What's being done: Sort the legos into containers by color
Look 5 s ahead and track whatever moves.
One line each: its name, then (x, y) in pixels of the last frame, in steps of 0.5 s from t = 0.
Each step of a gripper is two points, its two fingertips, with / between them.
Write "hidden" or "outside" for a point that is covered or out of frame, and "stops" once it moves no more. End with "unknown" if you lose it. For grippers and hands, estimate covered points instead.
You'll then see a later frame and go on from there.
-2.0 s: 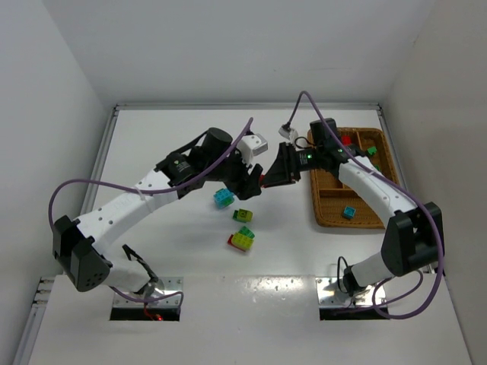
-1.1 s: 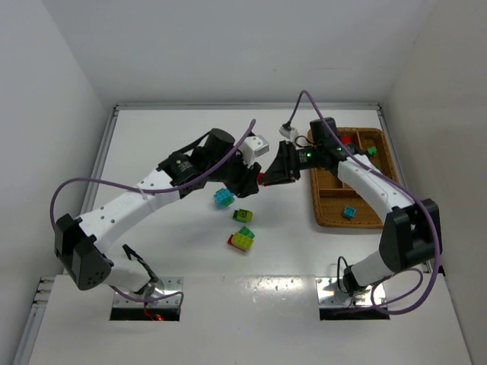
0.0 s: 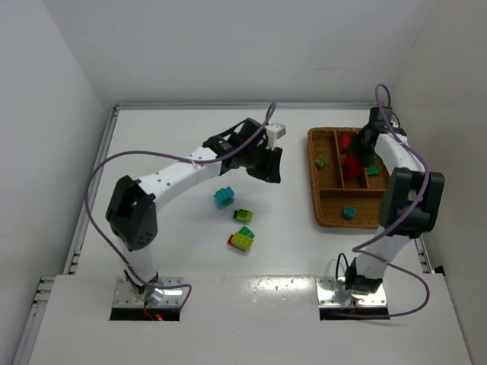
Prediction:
small green lego brick: (238, 215) (238, 215) (238, 215) (238, 215) (238, 215) (238, 215) (239, 214) (239, 213) (240, 212) (241, 205) (245, 187)
small lime lego brick: (245, 216) (245, 216) (245, 216) (245, 216) (245, 216) (245, 216) (246, 216) (247, 215) (247, 215) (248, 208) (253, 189)
robot's left gripper: (270, 177)/(280, 181) (302, 163)/(311, 166) (328, 159)/(337, 161) (323, 166)/(342, 168) (272, 143)/(295, 146) (172, 160)/(198, 153) (159, 154)/(185, 146) (157, 156)/(182, 147) (157, 155)/(183, 147) (172, 151)/(197, 146) (221, 160)/(229, 163)
robot's right gripper: (349, 155)/(359, 163) (354, 156)/(368, 169) (360, 167)/(375, 183) (362, 167)/(377, 183) (330, 162)/(347, 173) (247, 213)/(262, 202) (243, 221)/(255, 208) (241, 215)/(247, 208) (242, 216)/(247, 209) (243, 205)/(249, 200) (253, 184)/(256, 182)

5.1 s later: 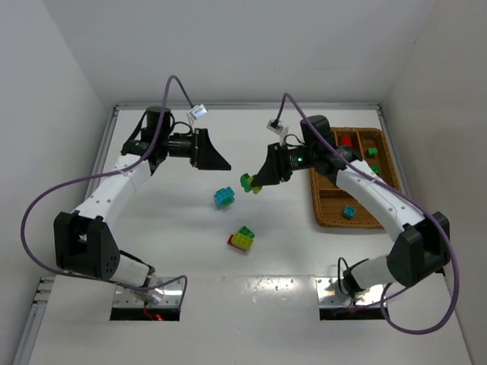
small green lego brick: (246, 182) (242, 174) (242, 173) (238, 168) (245, 170) (265, 179) (293, 182) (304, 190) (278, 190) (261, 198) (255, 202)
small lime lego brick: (254, 185) (251, 175) (250, 174) (285, 162) (318, 164) (323, 184) (323, 184) (323, 184) (323, 184) hidden hidden
robot's left gripper: (226, 163)/(231, 167) (240, 174)/(241, 180) (245, 177)/(245, 180) (234, 163)/(237, 164) (240, 168)/(247, 169) (262, 175)/(270, 177) (293, 180)/(300, 183) (313, 186)/(319, 188) (274, 180)/(280, 181) (259, 198)/(268, 201) (246, 174)/(269, 179)
robot's right gripper: (252, 183)/(255, 181) (249, 174)/(250, 172) (247, 175)/(248, 174) (278, 147)/(283, 147) (327, 155)/(333, 159) (326, 150)/(343, 158) (363, 163)/(368, 167) (345, 177)/(357, 187) (306, 181)/(316, 186) (298, 190)/(313, 192) (288, 193)/(303, 194)

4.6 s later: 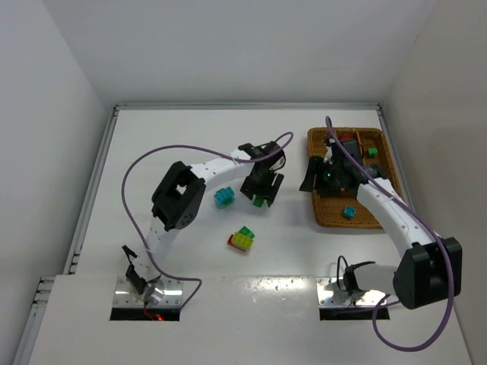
small green lego brick: (259, 202) (255, 202) (252, 203) (259, 197) (305, 176) (368, 158) (374, 162) hidden (371, 157) stops
long lime lego brick: (243, 240) (243, 240) (243, 240) (243, 240) (243, 240) (243, 240) (243, 240) (243, 240) (243, 240) (243, 240) (250, 221)
rounded lime lego brick: (240, 243) (240, 243) (240, 243) (240, 243) (240, 243) (240, 243) (240, 243) (240, 243) (240, 243) (240, 243) (247, 222)
long red lego brick: (237, 243) (237, 243) (237, 243) (237, 243) (237, 243) (237, 243) (237, 243) (237, 243) (237, 243) (237, 243) (243, 222)
robot's left gripper: (252, 198)/(269, 205) (230, 156)/(254, 158) (161, 158)/(183, 147) (158, 160)/(179, 148) (161, 160)/(182, 151) (171, 171)/(193, 165) (173, 173)/(195, 167) (173, 172)/(196, 167) (162, 173)/(185, 166) stops
robot's right gripper: (301, 188)/(316, 191) (279, 196)/(296, 196) (246, 202)/(264, 204) (249, 202)/(259, 203) (311, 157)/(318, 160) (383, 154)/(387, 160) (378, 150)/(389, 162) (276, 144)/(292, 147) (239, 229)/(253, 215) (234, 248)/(244, 233) (238, 238)/(244, 232)

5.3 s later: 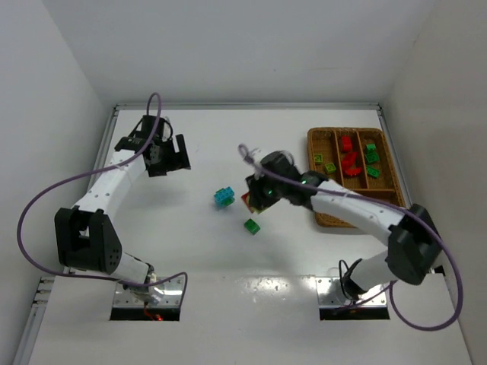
long lime lego brick: (258, 202) (267, 187) (264, 183) (259, 184) (259, 183) (278, 176) (305, 173) (323, 170) stops
rounded lime lego brick: (253, 203) (259, 187) (256, 183) (252, 185) (251, 184) (249, 181) (248, 179) (247, 177) (247, 179) (246, 177) (246, 173)
long red lego brick: (249, 202) (252, 188) (248, 184) (244, 186) (243, 187) (240, 184) (239, 182) (239, 180) stops
robot's left gripper: (166, 173)/(189, 167) (215, 168)/(228, 168) (239, 182)/(243, 185) (248, 187)/(250, 190) (249, 188)/(250, 189) (245, 180)/(246, 181) (245, 179)/(247, 179) stops
robot's right gripper: (250, 204)/(257, 199) (258, 186)/(262, 185) (257, 181)/(259, 180) (252, 183)/(254, 181) (250, 183)/(251, 181) (270, 169)/(273, 168) (321, 157)/(328, 160) (320, 150)/(335, 156) (256, 169)/(264, 167) (247, 184)/(249, 183) (249, 179)/(251, 178)

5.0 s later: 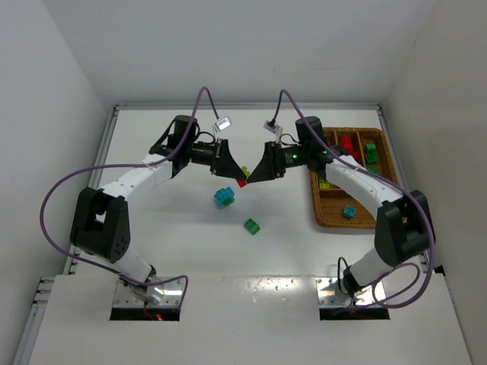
rounded lime lego brick: (246, 173) (245, 172) (245, 173) (244, 173) (244, 171) (245, 169) (293, 160) (327, 159) (328, 155) hidden (328, 154)
long red lego brick: (239, 177) (237, 176) (237, 176) (237, 177) (237, 174) (238, 172) (241, 172) (249, 175) (258, 181) (259, 173) hidden
robot's left gripper: (244, 176)/(246, 177) (243, 174)/(244, 175) (243, 175)/(244, 176) (243, 176)/(244, 177) (242, 176)/(244, 177) (242, 176)/(243, 176) (240, 174)/(242, 174) (254, 178)/(260, 179) (259, 184)/(264, 185) (260, 174)/(267, 174) (261, 170)/(268, 169)
robot's right gripper: (249, 179)/(251, 178) (271, 166)/(273, 166) (250, 182)/(253, 181) (243, 181)/(243, 181) (244, 179)/(245, 178) (245, 177)/(246, 176) (290, 155)/(296, 157) (327, 159)/(334, 162) (318, 146)/(333, 153) (266, 174)/(282, 168) (256, 176)/(268, 172)

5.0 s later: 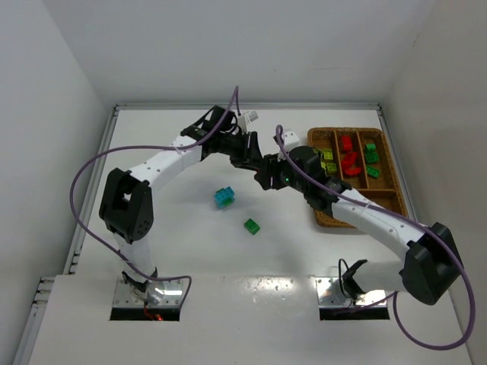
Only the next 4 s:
long red lego brick: hidden (258, 167) (259, 166) hidden hidden (350, 171) (354, 180) hidden hidden
robot's left gripper: (261, 169)/(267, 169) (259, 168)/(265, 167) (257, 167)/(266, 166) (248, 166)/(265, 164) (221, 162)/(241, 159) (218, 169)/(238, 167) (203, 169)/(226, 168) (200, 181)/(225, 186) (214, 191)/(233, 200)
robot's right gripper: (256, 175)/(267, 171) (262, 171)/(265, 170) (263, 171)/(266, 170) (271, 177)/(274, 176) (332, 166)/(335, 167) (355, 173)/(358, 175) (353, 169)/(360, 173) (282, 173)/(292, 174) (279, 180)/(290, 180)

